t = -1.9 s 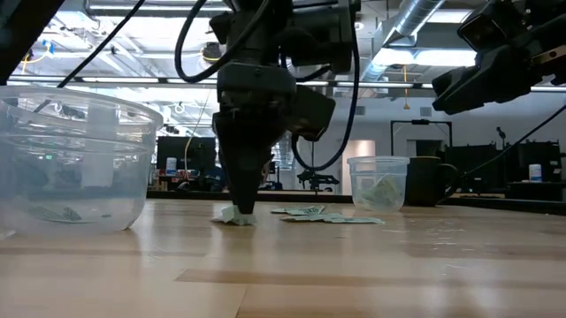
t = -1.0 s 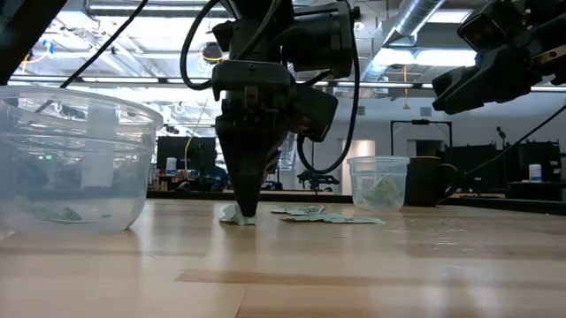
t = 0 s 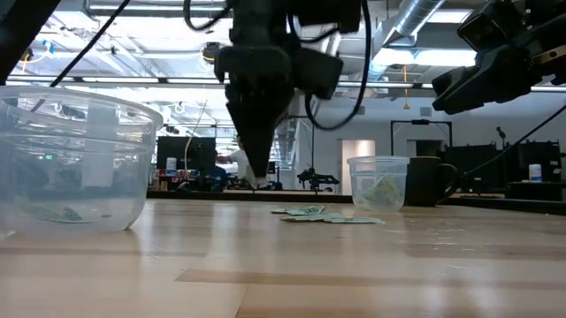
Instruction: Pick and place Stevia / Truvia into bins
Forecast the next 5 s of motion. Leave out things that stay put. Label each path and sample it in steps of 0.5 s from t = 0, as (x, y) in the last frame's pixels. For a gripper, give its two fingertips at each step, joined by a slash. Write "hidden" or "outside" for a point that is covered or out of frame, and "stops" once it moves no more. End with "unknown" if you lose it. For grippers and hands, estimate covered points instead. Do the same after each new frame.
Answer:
green sweetener packet: (256, 178) (205, 91) (146, 57) (106, 83) (104, 104) (86, 165) (71, 213) stops
robot's left gripper: (262, 179)/(262, 179) (226, 105)/(226, 105) (144, 48)/(144, 48) (107, 93)/(107, 93) (119, 86)/(119, 86) (126, 88)/(120, 85) (153, 90)/(136, 90) (248, 60)/(243, 59) (276, 119)/(274, 115) (289, 168)/(288, 163) (295, 185)/(295, 185)
robot's right gripper: (445, 103)/(435, 107) (445, 103)/(435, 107) (443, 99)/(433, 104) (442, 97)/(433, 103) (441, 96)/(432, 102) (441, 96)/(432, 102) (439, 92)/(430, 98) (437, 87)/(428, 94) (429, 91)/(421, 95) (429, 97)/(421, 100) (429, 98)/(421, 101)

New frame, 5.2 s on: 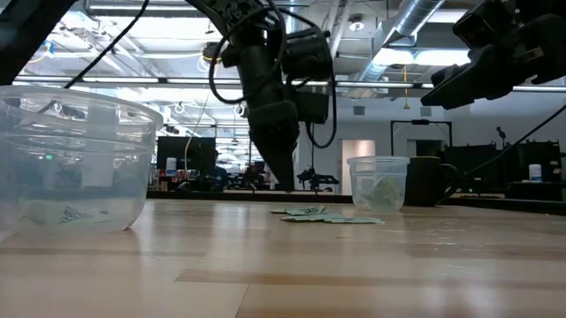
green sweetener packet: (290, 211) (290, 211) (293, 211) (295, 211) (269, 151) (225, 52) (152, 54) (103, 34) (108, 81) (59, 208) (59, 208)
robot's left gripper: (292, 189)/(292, 189) (288, 204)/(289, 204) (293, 212)/(293, 211) (293, 214)/(293, 214) (299, 181)/(299, 181) (235, 42)/(235, 42) (152, 62)/(152, 62) (100, 47)/(100, 47) (128, 55)/(118, 45) (204, 54)/(197, 46) (286, 89)/(287, 84)

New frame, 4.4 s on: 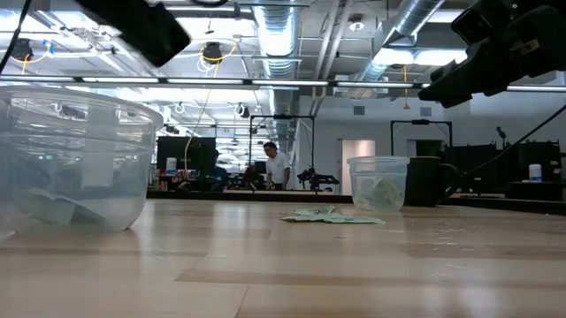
robot's left gripper: (167, 60)/(154, 48) (274, 65)/(275, 59) (325, 150)/(327, 147) (331, 182)/(334, 181) (322, 188)/(325, 187) (322, 206)/(325, 206) (323, 209)/(327, 208) (324, 208)/(327, 208) (325, 208)/(328, 207) (328, 207)/(329, 207) (330, 206)/(330, 206)
robot's right gripper: (427, 93)/(420, 97) (427, 94)/(420, 98) (427, 119)/(419, 122) (425, 130)/(417, 132) (423, 128)/(416, 130) (423, 128)/(416, 130) (423, 128)/(415, 130) (435, 124)/(424, 126) (459, 95)/(443, 97) stops

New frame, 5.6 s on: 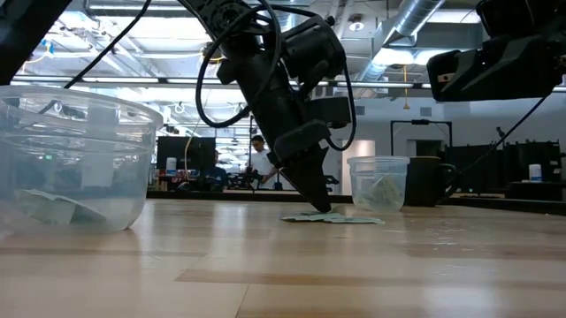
green sweetener packet: (319, 213) (328, 209) (340, 207) (322, 192) (261, 156) (205, 132) (165, 159) (124, 185) (100, 201) stops
robot's left gripper: (326, 206)/(329, 208) (319, 211)/(324, 213) (330, 218)/(331, 218) (335, 217)/(335, 217) (293, 164)/(293, 164) (190, 118)/(189, 118) (107, 49)/(107, 48) (111, 91)/(101, 85) (204, 98)/(197, 96) (296, 69)/(298, 62) (309, 148)/(314, 145)
robot's right gripper: (460, 95)/(444, 97) (460, 95)/(444, 97) (459, 96)/(443, 98) (460, 96)/(443, 98) (458, 92)/(442, 93) (456, 88)/(440, 90) (446, 90)/(432, 92) (446, 89)/(431, 92) (446, 89)/(431, 92) (447, 92)/(433, 96) (450, 97)/(435, 101)

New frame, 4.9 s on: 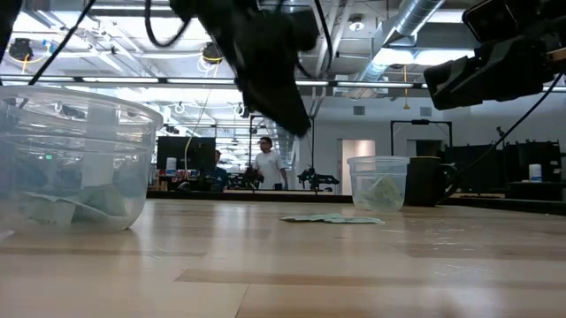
green sweetener packet: (311, 217) (311, 217) (310, 217) (308, 217) (307, 217) (306, 218) (306, 218) (306, 218) (305, 211) (294, 183) (229, 146)
robot's left gripper: (306, 130)/(310, 125) (309, 181)/(313, 177) (310, 212)/(312, 207) (306, 213)/(309, 209) (307, 210)/(308, 207) (309, 191)/(310, 192) (307, 216)/(309, 217) (308, 217)/(309, 217) (308, 217)/(308, 217) (309, 186)/(309, 186) (246, 82)/(246, 81)

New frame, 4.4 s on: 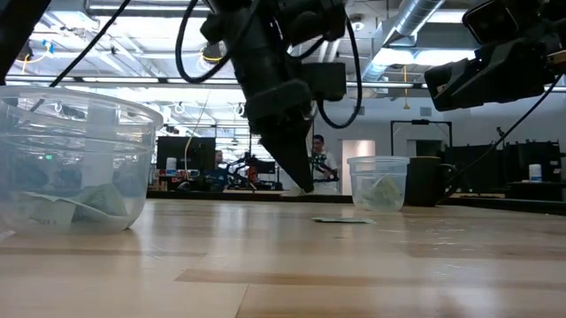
green sweetener packet: (307, 191) (242, 153) (178, 115) (113, 78) (124, 76) (118, 126) (107, 189) (104, 201) stops
robot's left gripper: (312, 190)/(312, 190) (258, 112)/(257, 112) (145, 46)/(144, 45) (121, 87)/(120, 86) (132, 75)/(128, 71) (148, 88)/(130, 77) (281, 68)/(283, 59) (334, 109)/(338, 98) (341, 163)/(345, 157) (344, 191)/(350, 185) (342, 204)/(349, 196)
robot's right gripper: (451, 100)/(436, 104) (450, 98)/(436, 102) (450, 98)/(436, 102) (448, 94)/(434, 98) (448, 94)/(434, 98) (448, 94)/(434, 98) (449, 94)/(434, 98) (450, 100)/(436, 104) (449, 120)/(434, 122) (441, 119)/(428, 121) (437, 109)/(424, 111)

